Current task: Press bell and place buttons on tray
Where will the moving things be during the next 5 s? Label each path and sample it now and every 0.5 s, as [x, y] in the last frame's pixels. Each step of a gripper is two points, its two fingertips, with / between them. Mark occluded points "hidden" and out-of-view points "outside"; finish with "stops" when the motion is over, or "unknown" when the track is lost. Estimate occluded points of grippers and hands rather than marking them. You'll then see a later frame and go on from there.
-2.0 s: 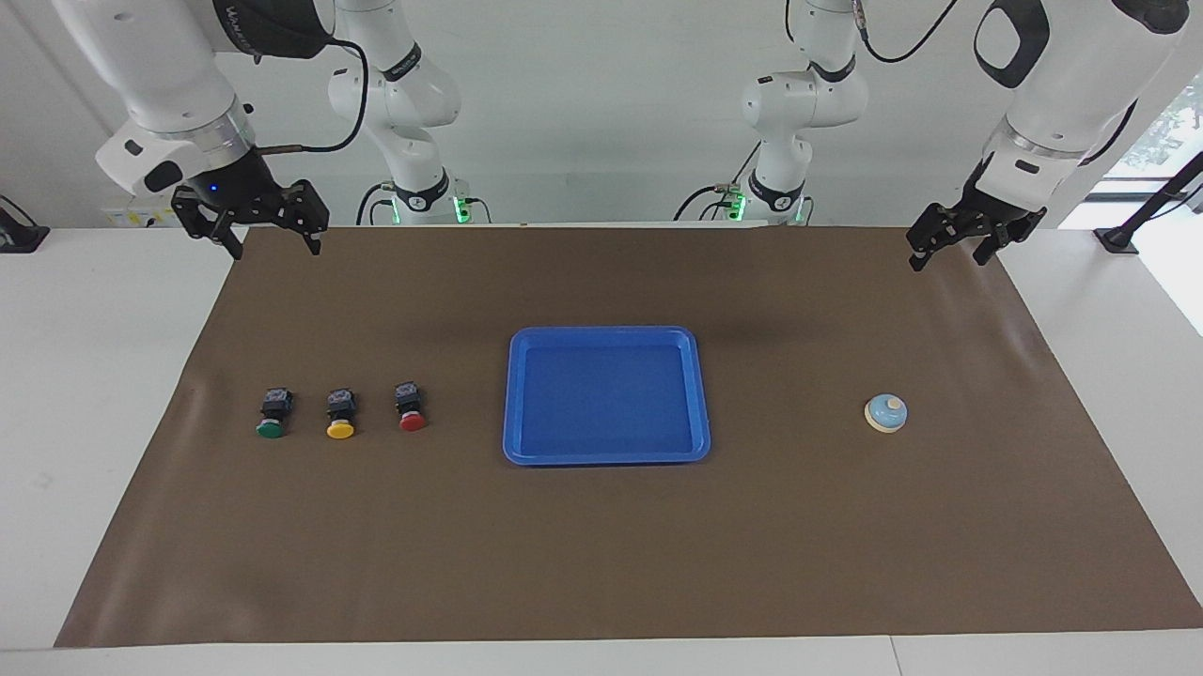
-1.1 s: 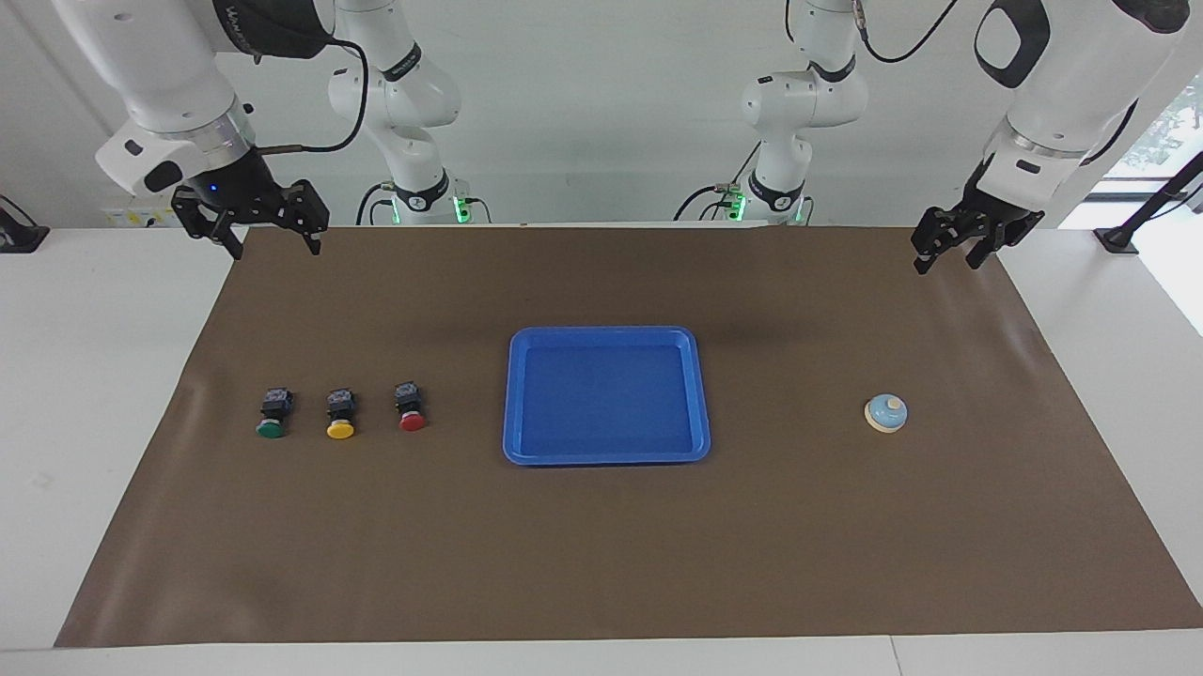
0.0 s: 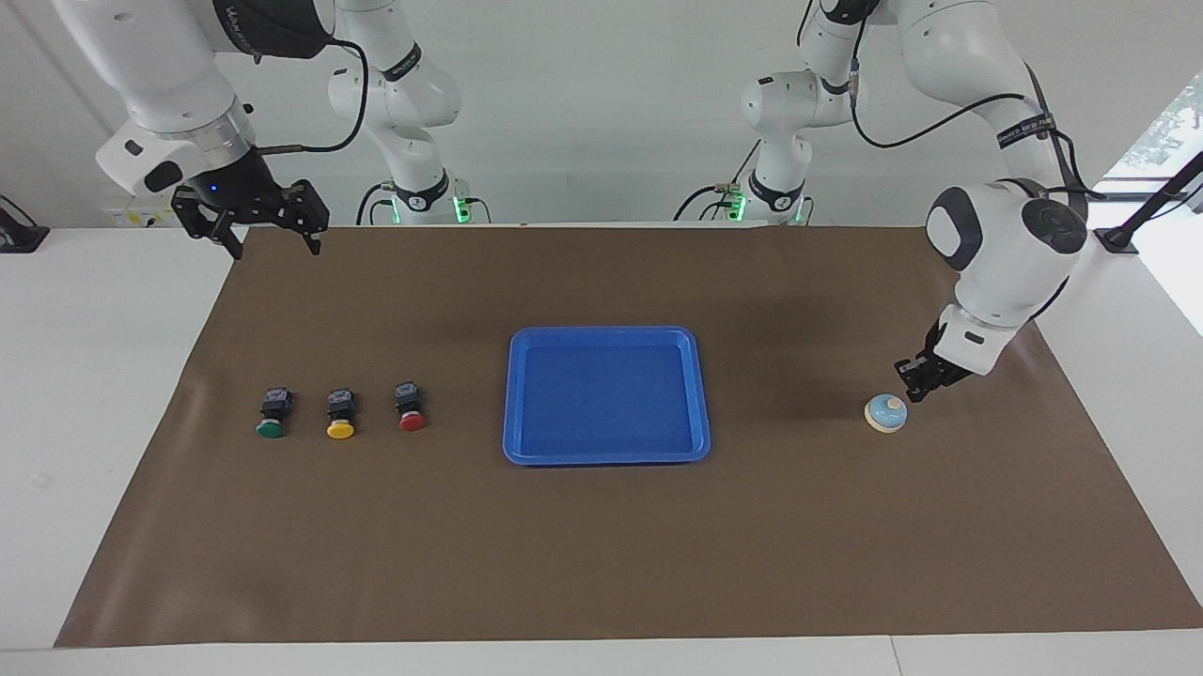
green push button: [273, 413] [273, 413] [273, 413] [273, 413] [273, 413] [273, 413] [273, 413] [283, 415] [440, 395] [540, 387] [585, 389]
robot's left gripper: [922, 396]/[922, 396] [909, 403]/[909, 403] [904, 406]/[904, 406] [922, 361]/[931, 359] [909, 274]/[964, 267] [897, 267]/[955, 260] [898, 255]/[956, 249] stops
robot's right gripper: [240, 252]/[312, 248] [240, 252]/[312, 248] [234, 252]/[306, 249] [182, 314]/[251, 314] [210, 410]/[273, 408] [232, 433]/[288, 429] [257, 429]/[296, 426] [272, 432]/[292, 430] [425, 415]/[445, 416] [545, 403]/[563, 405] [556, 395]/[594, 398]

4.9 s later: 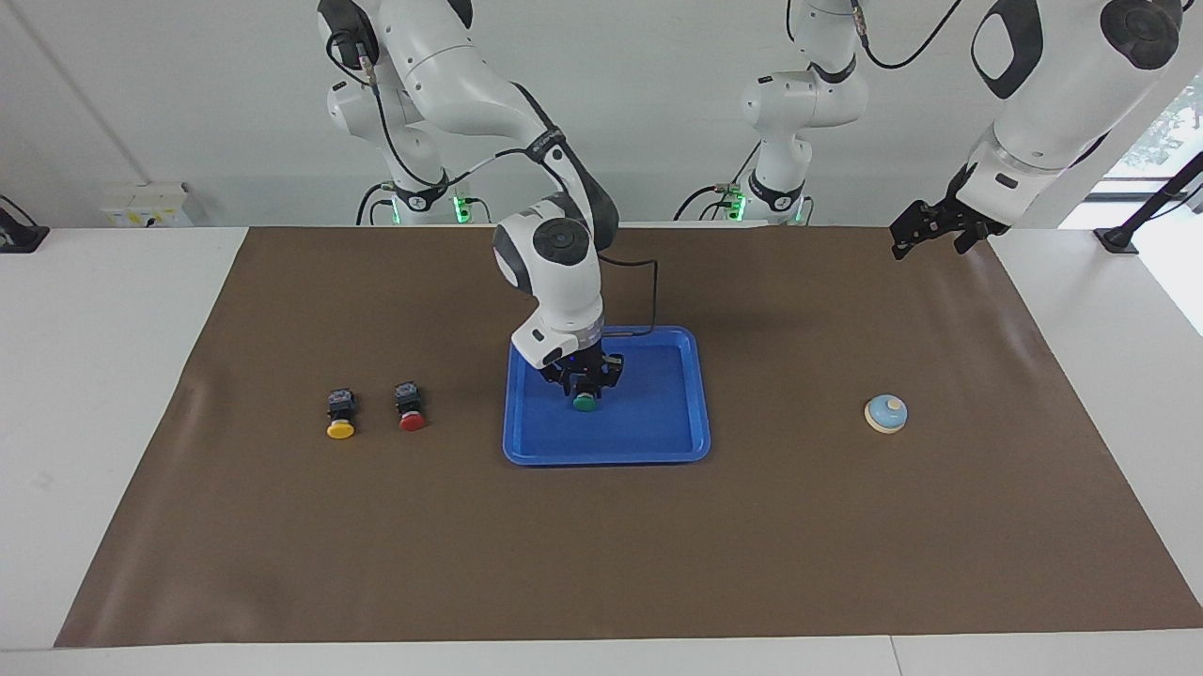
yellow push button: [340, 413] [340, 413] [340, 413] [340, 413] [340, 413] [357, 410] [454, 384] [528, 377] [546, 387] [556, 392] [556, 392]
robot's right gripper: [564, 394]/[597, 397] [442, 398]/[499, 401] [311, 420]/[368, 415] [299, 422]/[356, 416] [317, 429]/[364, 423] [330, 427]/[349, 424] [450, 395]/[470, 395] [533, 401]/[551, 401] [524, 396]/[558, 399] [405, 409]/[461, 406] [383, 411]/[436, 401]

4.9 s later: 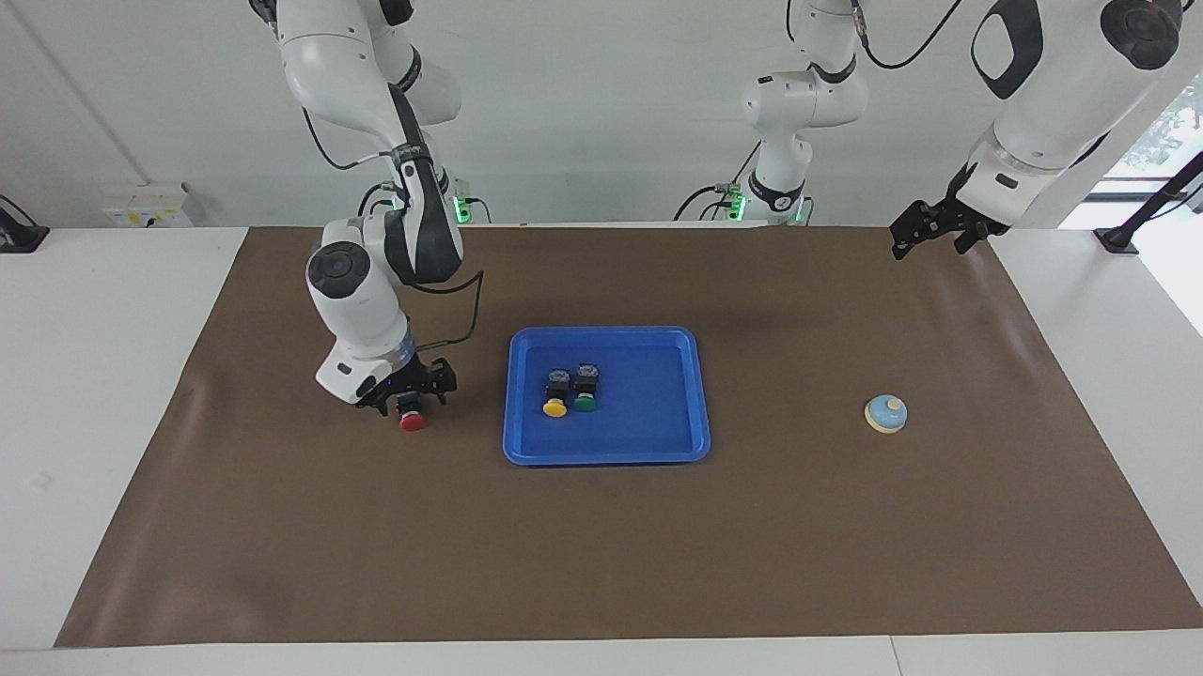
red push button: [410, 406] [410, 406] [410, 406] [409, 404] [501, 377] [564, 381] [622, 389] stops
robot's right gripper: [387, 411]/[441, 402] [379, 406]/[431, 395] [396, 403]/[423, 398] [403, 396]/[427, 395] [568, 353]/[591, 355] [621, 374]/[643, 375] [597, 368]/[650, 372] [422, 322]/[487, 324] [265, 258]/[335, 260] [249, 258]/[318, 261] [252, 261]/[321, 263]

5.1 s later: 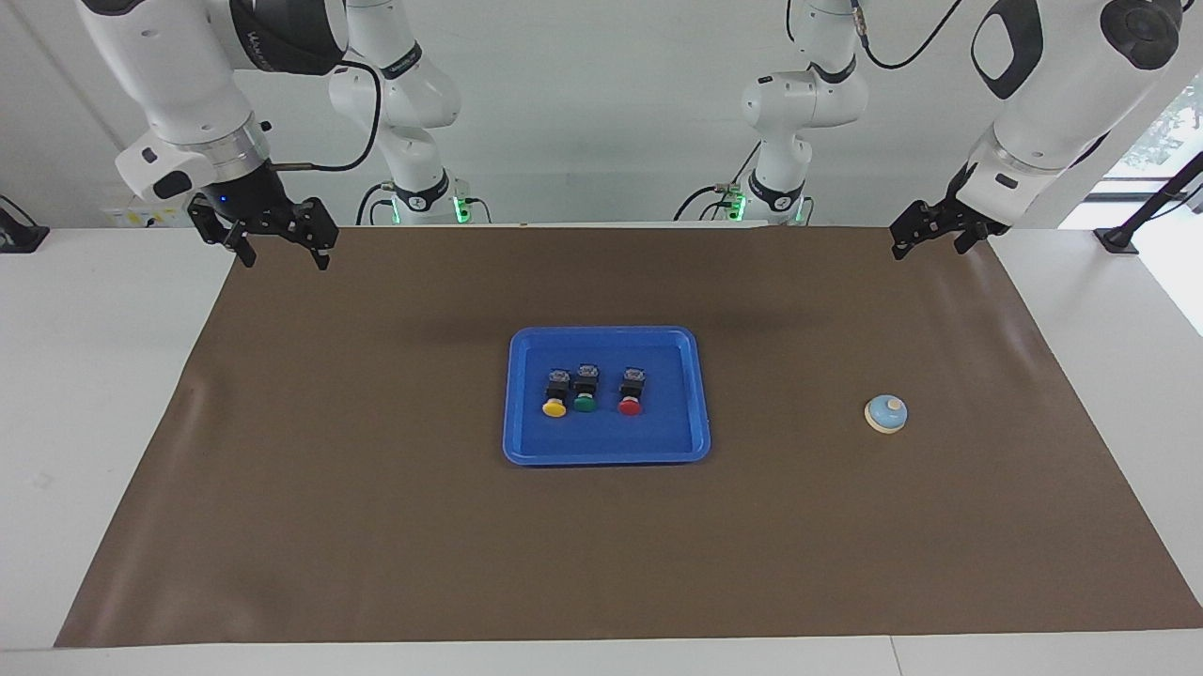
robot's left gripper: [904, 251]/[962, 244] [904, 251]/[962, 244] [904, 251]/[962, 244] [904, 251]/[962, 244] [904, 251]/[962, 244] [904, 251]/[962, 244] [904, 251]/[962, 244] [904, 251]/[962, 244] [914, 263]/[965, 257] [930, 296]/[930, 296] [917, 366]/[917, 366]

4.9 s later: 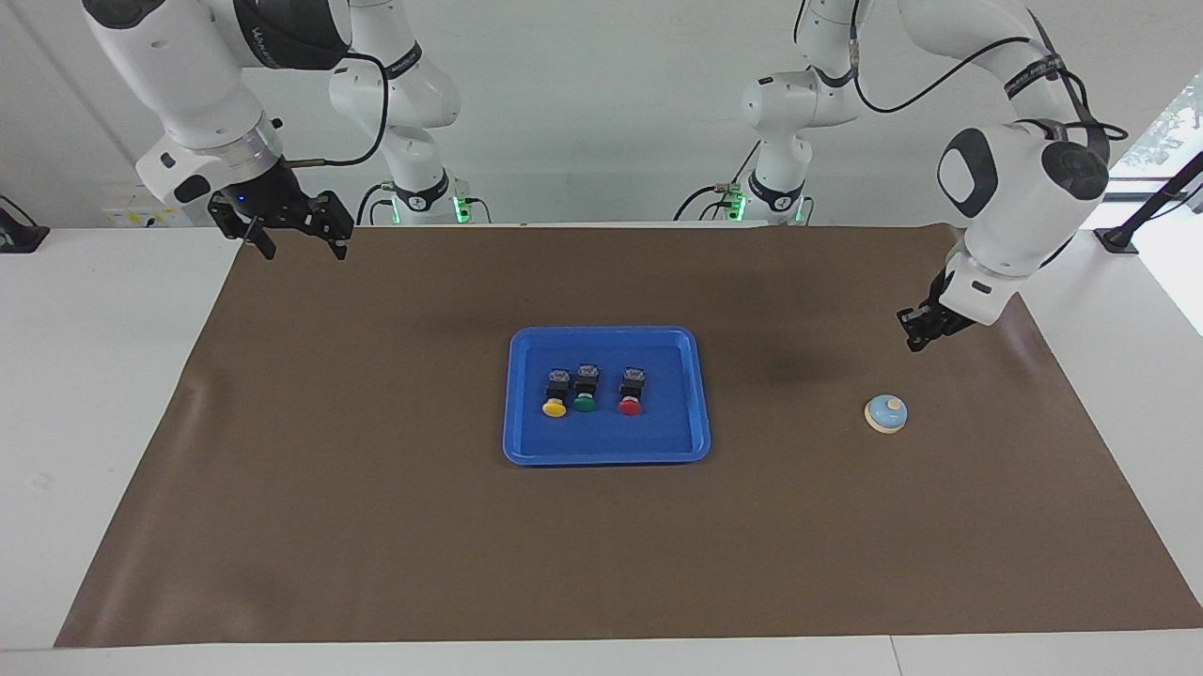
robot's left gripper: [921, 347]/[921, 346] [911, 403]/[912, 402] [906, 415]/[907, 415] [921, 373]/[931, 371] [916, 300]/[970, 292] [899, 285]/[957, 279] [910, 286]/[969, 280] stops
robot's right gripper: [273, 253]/[339, 253] [273, 253]/[339, 253] [273, 253]/[339, 253] [273, 253]/[339, 253] [273, 253]/[339, 253] [273, 253]/[339, 253] [273, 253]/[339, 253] [274, 253]/[340, 253] [337, 250]/[404, 243] [313, 250]/[381, 246] [314, 250]/[381, 246]

